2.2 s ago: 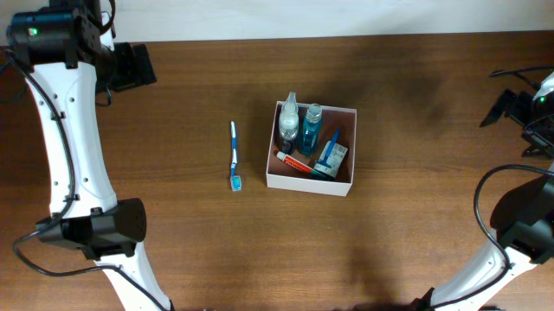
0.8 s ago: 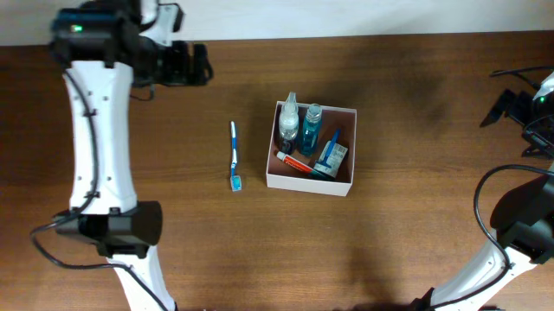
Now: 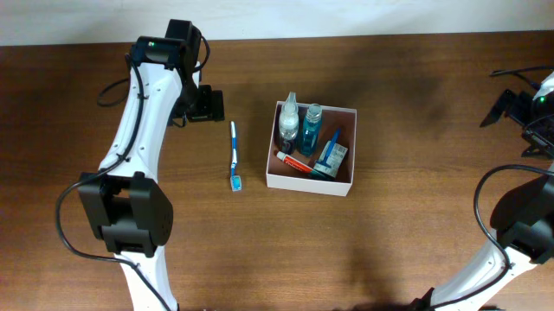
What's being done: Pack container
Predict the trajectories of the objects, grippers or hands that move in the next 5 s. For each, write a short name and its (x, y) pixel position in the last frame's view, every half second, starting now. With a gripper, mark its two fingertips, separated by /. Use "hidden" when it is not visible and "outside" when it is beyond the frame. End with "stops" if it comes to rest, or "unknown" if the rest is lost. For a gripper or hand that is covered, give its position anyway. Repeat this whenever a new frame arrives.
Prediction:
left gripper: (171, 112)/(223, 116) (177, 112)/(229, 117) (181, 115)/(232, 121) (189, 115)/(240, 122) (194, 123)/(243, 130) (204, 133)/(251, 140) (211, 143)/(256, 149) (212, 148)/(255, 154) stops

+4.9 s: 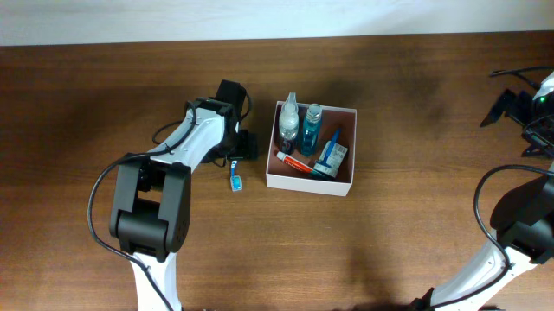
blue and white toothbrush: (235, 156) (235, 156) (235, 156) (233, 156) (230, 156) (228, 152) (223, 110) (259, 97) (297, 114) (319, 134) (320, 138)
left gripper: (214, 148)/(256, 153) (225, 148)/(244, 151) (230, 149)/(238, 150) (229, 148)/(237, 150) (227, 147)/(235, 149) (226, 142)/(233, 144) (220, 100)/(229, 102) (257, 88)/(265, 91) (296, 107)/(304, 112) (318, 130)/(325, 136) (320, 134)/(327, 140)

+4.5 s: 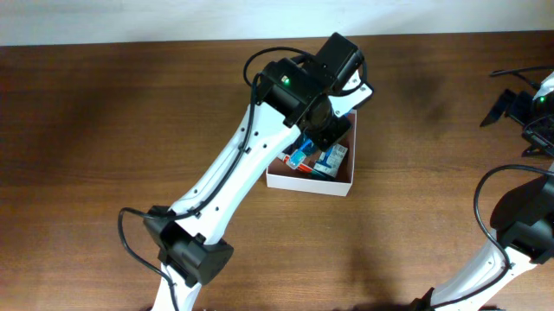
blue and white toothbrush: (319, 134) (320, 138) (322, 143) (325, 148) hidden hidden hidden hidden hidden hidden hidden
left gripper: (318, 130)/(325, 136) (320, 134)/(327, 140) (322, 137)/(329, 143) (324, 142)/(331, 148) (316, 136)/(339, 157) (288, 127)/(324, 157) (219, 134)/(284, 164) (160, 152)/(250, 186) (151, 168)/(239, 205) (147, 184)/(225, 215) (150, 192)/(216, 217)

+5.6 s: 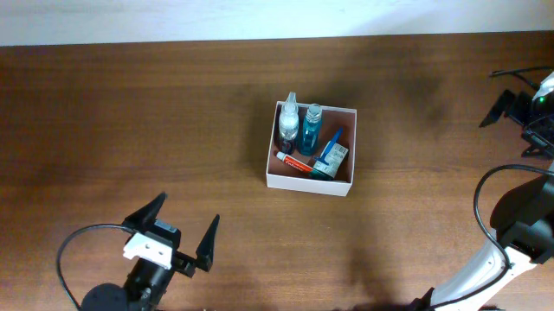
left gripper: (165, 192)/(218, 214) (162, 187)/(217, 209) (159, 185)/(214, 205) (157, 185)/(210, 201) (155, 185)/(207, 198) (157, 191)/(207, 201) stops
right gripper: (480, 126)/(522, 155) (480, 126)/(522, 155) (480, 126)/(522, 155) (480, 126)/(522, 155) (480, 126)/(522, 155) (480, 126)/(522, 155) (480, 126)/(522, 155) (480, 126)/(522, 155) (482, 131)/(533, 154) (486, 138)/(551, 151) (476, 228)/(552, 239)

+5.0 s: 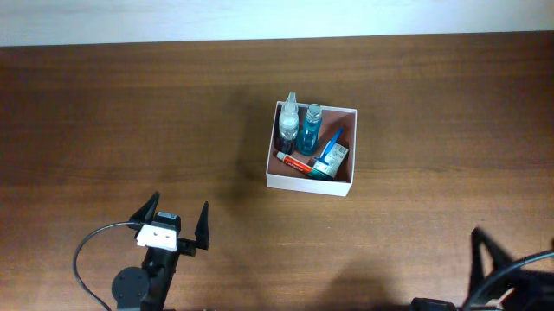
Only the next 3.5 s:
right gripper: (476, 228)/(552, 239) (423, 192)/(491, 178) (401, 192)/(461, 177) (382, 193)/(437, 177) (380, 192)/(433, 180) (379, 192)/(430, 183) stops

